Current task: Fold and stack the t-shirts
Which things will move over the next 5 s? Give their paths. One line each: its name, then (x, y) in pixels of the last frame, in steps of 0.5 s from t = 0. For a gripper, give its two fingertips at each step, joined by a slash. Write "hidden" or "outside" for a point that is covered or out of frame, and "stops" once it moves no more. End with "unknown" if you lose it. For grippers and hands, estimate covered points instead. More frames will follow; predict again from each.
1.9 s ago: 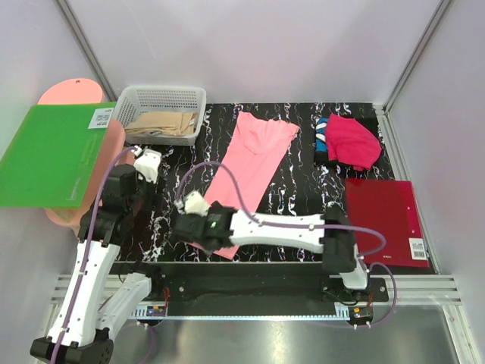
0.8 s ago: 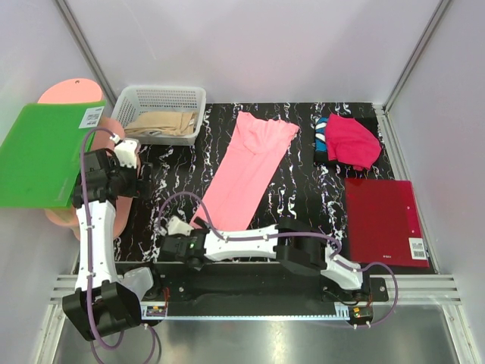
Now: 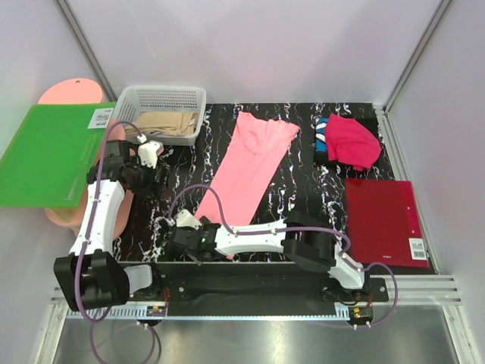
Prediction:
light pink t-shirt: (242, 182) (242, 182) (241, 183) (241, 183) (239, 200) (241, 196) (243, 187) stops
robot's left gripper: (148, 187)/(169, 194) (156, 187)/(176, 195) (154, 185)/(176, 193) (153, 184)/(174, 193) (152, 183)/(174, 192) (151, 183)/(172, 192) (151, 183)/(173, 193) (151, 183)/(172, 193) (172, 195)/(189, 210) (168, 188)/(188, 200) (165, 187)/(185, 199)
robot's right gripper: (202, 253)/(217, 239) (203, 253)/(216, 241) (208, 246)/(211, 244) (209, 246)/(209, 245) (210, 276)/(211, 275) (232, 224)/(232, 223) (235, 197)/(235, 197) (237, 195)/(254, 187) (255, 171)/(277, 164) (235, 227)/(250, 206) (228, 246)/(239, 224)

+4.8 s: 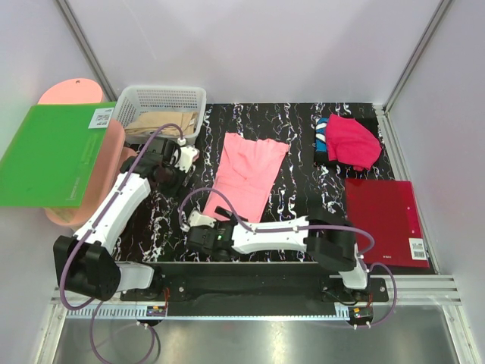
light pink t-shirt: (243, 184) (243, 184) (243, 184) (242, 194) (236, 207) (236, 205) (239, 202) stops
robot's left gripper: (167, 188)/(187, 199) (160, 180)/(181, 190) (155, 179)/(176, 188) (154, 178)/(176, 187) (154, 175)/(176, 185) (153, 172)/(175, 182) (154, 175)/(175, 186) (174, 185)/(191, 199) (207, 198)/(219, 209) (215, 219)/(224, 229) (208, 222)/(218, 232)
robot's right gripper: (230, 242)/(241, 220) (222, 242)/(234, 222) (225, 225)/(232, 216) (230, 226)/(230, 226) (213, 245)/(213, 245) (237, 192)/(237, 192) (244, 186)/(257, 180) (258, 167)/(280, 160) (258, 190)/(282, 195) (254, 187)/(270, 202) (258, 179)/(270, 193)

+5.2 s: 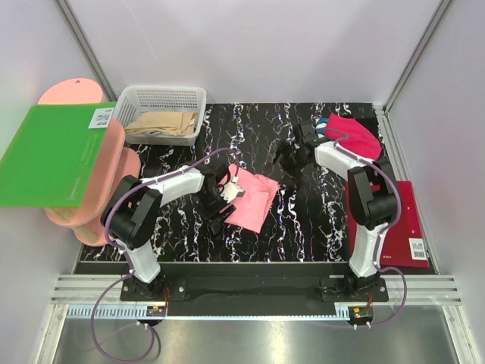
light pink t-shirt: (239, 198) (239, 198) (239, 198) (241, 201) (245, 204) (246, 205) (242, 203) (243, 190) (245, 182) stops
robot's left gripper: (207, 221)/(216, 232) (200, 210)/(210, 221) (190, 167)/(209, 183) (191, 170)/(209, 185) (206, 184)/(221, 202) (228, 214)/(236, 229) (216, 211)/(225, 224) (206, 198)/(215, 212) (211, 164)/(223, 181) (218, 180)/(230, 196) (221, 185)/(232, 200)
robot's right gripper: (264, 169)/(279, 182) (259, 165)/(275, 179) (246, 177)/(261, 191) (251, 198)/(269, 211) (260, 167)/(278, 178) (268, 187)/(286, 198) (271, 199)/(290, 211) (262, 177)/(280, 190) (265, 181)/(283, 192) (262, 171)/(279, 182) (256, 169)/(270, 183)

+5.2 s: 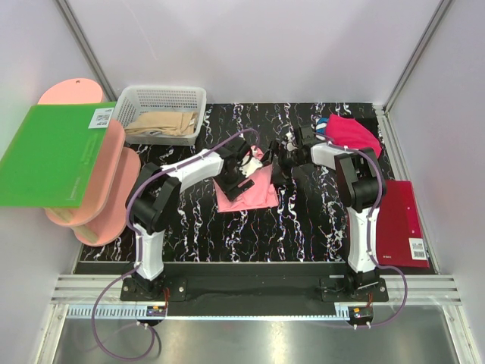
light pink t-shirt: (246, 181) (243, 183) (241, 183) (244, 177) (286, 146) (321, 101) (355, 103) (347, 125) (345, 141) (349, 143) (349, 142)
robot's left gripper: (222, 186)/(232, 200) (221, 187)/(232, 202) (221, 188)/(231, 203) (187, 136)/(209, 153) (165, 172)/(187, 188) (166, 186)/(187, 200) (164, 185)/(185, 198) (164, 185)/(185, 197) (165, 185)/(186, 198) stops
robot's right gripper: (255, 170)/(267, 184) (246, 175)/(255, 184) (248, 185)/(248, 185) (250, 180)/(250, 180) (285, 138)/(285, 138) (321, 89)/(321, 89) (362, 89)/(362, 90) (351, 111)/(351, 111) (354, 149)/(355, 150) (372, 124)/(384, 145) (347, 113)/(355, 134)

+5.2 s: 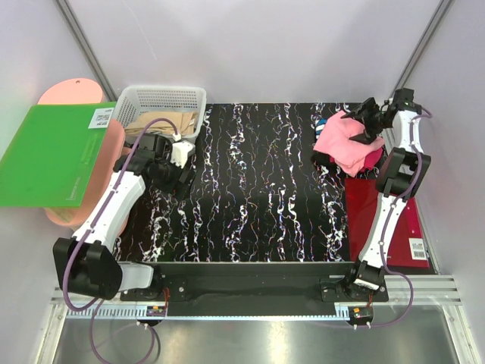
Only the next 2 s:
robot's right gripper: (342, 118)/(350, 138) (344, 115)/(352, 134) (323, 109)/(331, 127) (317, 120)/(325, 137) (312, 99)/(327, 113)

